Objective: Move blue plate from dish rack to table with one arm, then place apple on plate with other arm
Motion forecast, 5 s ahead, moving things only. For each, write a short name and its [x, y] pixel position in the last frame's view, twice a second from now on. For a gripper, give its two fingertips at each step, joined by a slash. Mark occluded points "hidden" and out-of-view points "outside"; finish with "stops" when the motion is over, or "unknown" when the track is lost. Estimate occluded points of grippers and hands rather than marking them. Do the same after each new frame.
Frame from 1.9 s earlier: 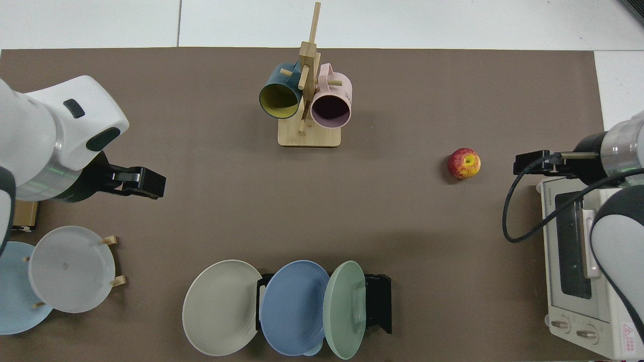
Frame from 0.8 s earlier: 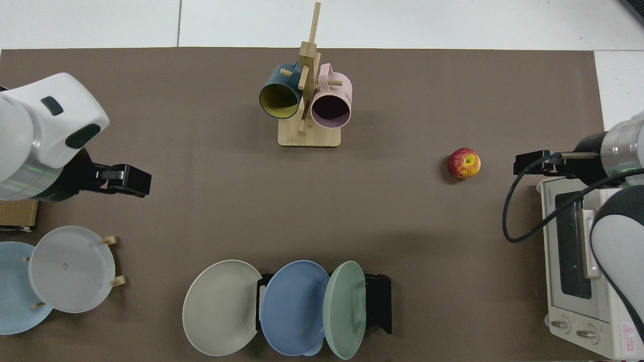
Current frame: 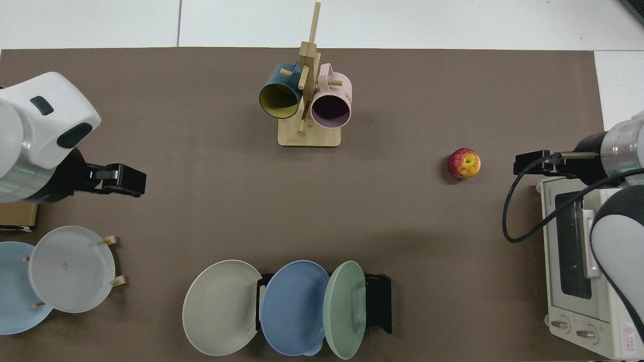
blue plate: [296, 308] [296, 308] [296, 308] [296, 308] [296, 308] [298, 309] [295, 304] [273, 283] [254, 221] [255, 200] [261, 190]
left gripper: [145, 181]/[142, 189] [153, 200]/[150, 208] [211, 233]/[208, 240] [264, 273]/[260, 280] [298, 302]/[295, 308] [304, 312]/[301, 317] [299, 310]/[297, 314] [272, 285]/[269, 290] [241, 221]/[239, 224] [242, 202]/[240, 206] [248, 193]/[246, 196]

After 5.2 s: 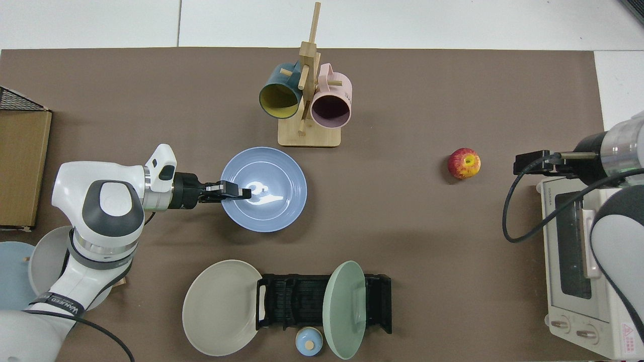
blue plate: [264, 189] [290, 193] [298, 197] stops
left gripper: [252, 192]/[250, 195] [277, 195]/[275, 198] [282, 199]/[277, 202] [263, 199]/[259, 203] [220, 193]/[217, 200] [177, 185]/[173, 193] [160, 179]/[157, 187] [155, 177]/[152, 185] [148, 178]/[145, 186] stops
right gripper: [516, 159]/[514, 172] [516, 159]/[514, 172] [516, 159]/[514, 172] [516, 159]/[514, 172] [516, 159]/[514, 172] [515, 159]/[513, 172] [504, 156]/[502, 173] [467, 144]/[467, 175] stops

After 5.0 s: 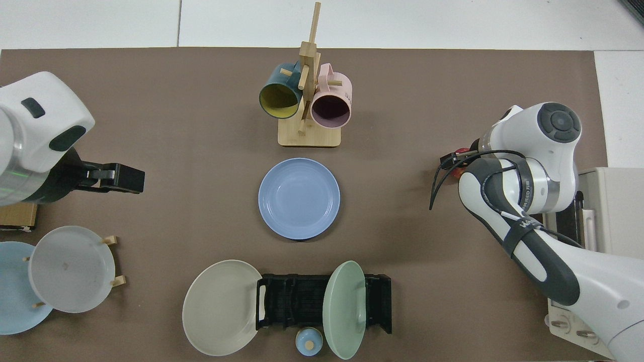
red apple: [465, 163] [448, 141] [391, 136] hidden hidden hidden [301, 203] stops
right gripper: [465, 149]/[465, 177] [448, 126]/[448, 157] [391, 120]/[391, 153] [306, 166]/[306, 198] [301, 180]/[301, 210] [302, 185]/[302, 215] [305, 176]/[305, 212] [439, 121]/[437, 144] [479, 130]/[477, 147] [518, 153]/[515, 170] [532, 155]/[530, 172]

